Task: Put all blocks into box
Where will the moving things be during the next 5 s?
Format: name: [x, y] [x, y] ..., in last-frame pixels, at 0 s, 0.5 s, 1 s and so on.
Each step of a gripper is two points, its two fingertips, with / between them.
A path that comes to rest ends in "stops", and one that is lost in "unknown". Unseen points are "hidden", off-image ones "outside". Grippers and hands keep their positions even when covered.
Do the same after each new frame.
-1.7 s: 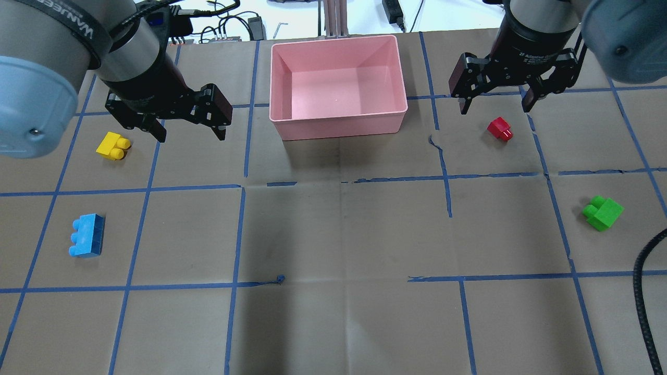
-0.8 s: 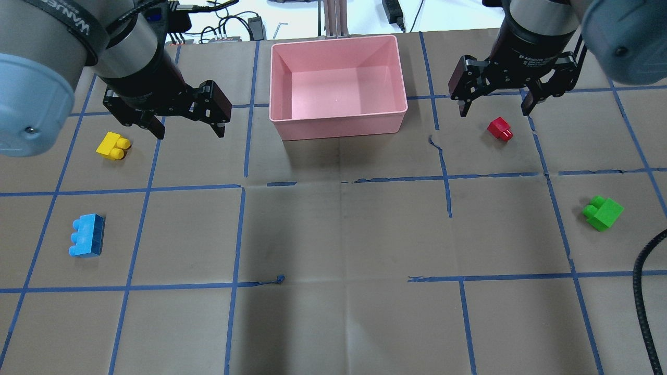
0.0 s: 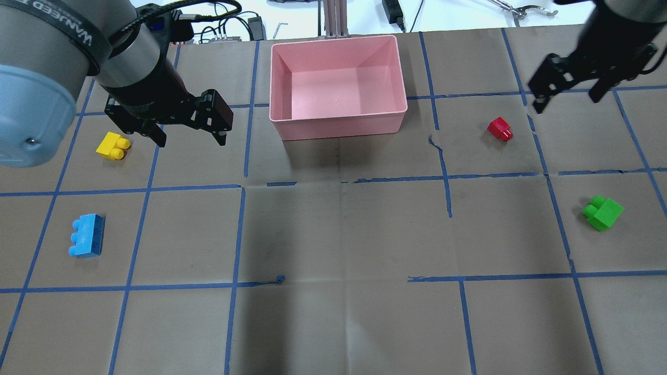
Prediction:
green block: [602, 213] [602, 213] [602, 213] [602, 213] [602, 213] [602, 213] [602, 213] [607, 211] [613, 209] [619, 204] [604, 165]
robot's left gripper: [167, 142]/[221, 140] [145, 153]/[198, 151] [70, 172]/[124, 169] [21, 178]/[68, 174] [18, 185]/[60, 180] [29, 188]/[69, 182] [45, 206]/[82, 199] [57, 217]/[92, 210] [64, 223]/[99, 215] [70, 229]/[105, 222] [75, 234]/[108, 227]
robot's right gripper: [541, 111]/[593, 100] [638, 138]/outside [646, 178]/outside [611, 199]/[637, 175] [593, 206]/[616, 186] [584, 212]/[606, 194] [580, 219]/[602, 200] [583, 216]/[599, 202] [587, 213]/[602, 200] [598, 204]/[614, 190] [606, 160]/[626, 147]

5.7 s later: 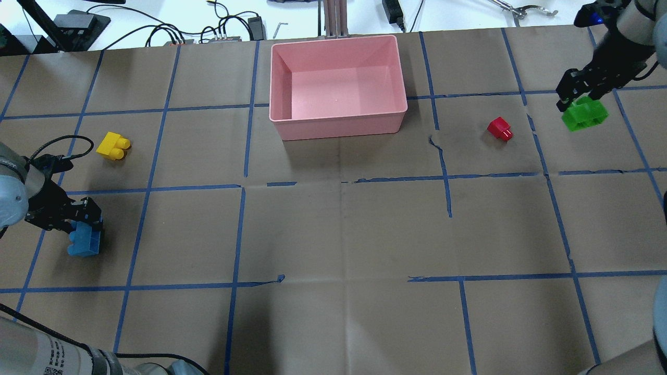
blue block: [84, 236] [81, 203] [130, 157] [205, 104] [267, 73] [303, 86] [316, 90] stops
green block: [584, 114] [550, 110] [538, 109] [537, 109] [536, 109] [535, 109] [508, 97] [467, 81] [412, 71] [371, 75] [378, 79]
robot's left gripper: [78, 232]/[101, 227] [65, 206]/[90, 201] [106, 145]/[131, 138] [185, 96]/[207, 85] [259, 59]/[279, 45] [285, 65]/[306, 48] [279, 72]/[308, 50] [199, 93]/[233, 81] [116, 125]/[152, 127] [77, 141]/[108, 152] [91, 138]/[117, 151]
robot's right gripper: [561, 110]/[588, 105] [520, 104]/[548, 101] [515, 104]/[543, 101] [515, 104]/[543, 101] [515, 104]/[543, 101] [514, 103]/[541, 101] [511, 98]/[538, 96] [473, 73]/[500, 72] [391, 63]/[417, 62] [353, 70]/[377, 70] [349, 65]/[381, 65]

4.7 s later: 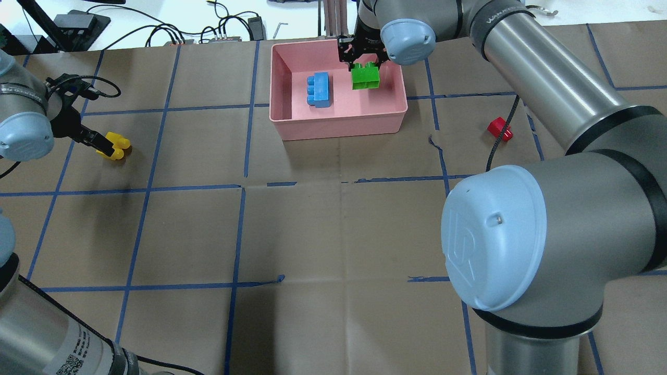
green block: [365, 76] [385, 80] [382, 75] stops
yellow block: [114, 146] [114, 146] [114, 146] [114, 146] [115, 146] [113, 138] [149, 104] [214, 73] [287, 51] [293, 90] [295, 103]
red block: [500, 129] [500, 129] [500, 129] [500, 129] [500, 129] [500, 129] [500, 129] [500, 129] [500, 127] [500, 126] [505, 108]
robot's left gripper: [81, 140]/[110, 152] [93, 139]/[119, 152] [97, 142]/[123, 154] [99, 142]/[125, 154] [106, 145]/[124, 154] [105, 137]/[123, 144] [136, 108]/[157, 108] [207, 70]/[229, 61] [277, 57]/[296, 41] [292, 65]/[317, 41] [268, 60]/[299, 38]
robot's right gripper: [351, 69]/[375, 69] [351, 61]/[387, 62] [395, 58]/[435, 57] [475, 70]/[510, 63] [503, 100]/[531, 88] [493, 127]/[518, 112] [494, 142]/[519, 127] [497, 146]/[514, 136] [501, 139]/[511, 133] [502, 138]/[510, 133] [506, 125]/[515, 120]

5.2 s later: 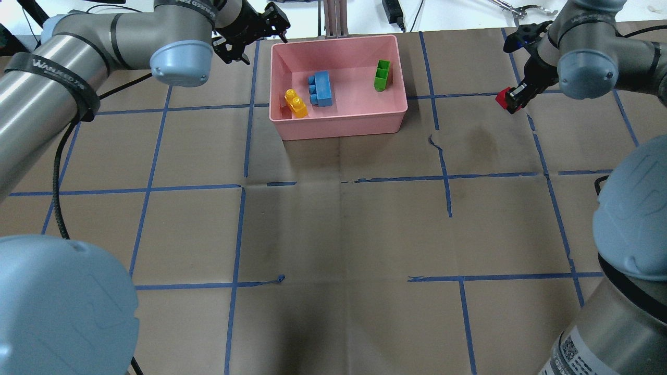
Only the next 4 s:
red block: [508, 99] [499, 56] [419, 50] [398, 70] [377, 90] [363, 103] stops
robot's left gripper: [246, 61]/[280, 41] [162, 97]/[205, 90] [122, 128]/[173, 126] [102, 145]/[157, 143] [114, 141]/[167, 138] [117, 139]/[170, 136] [118, 133]/[170, 132] stops
robot's right gripper: [510, 112]/[519, 107] [497, 70]/[508, 67] [411, 59]/[423, 59] [358, 77]/[370, 79] [348, 72]/[378, 76] [366, 58]/[406, 63] [421, 71]/[469, 70] [450, 118]/[504, 117] [462, 130]/[517, 130]

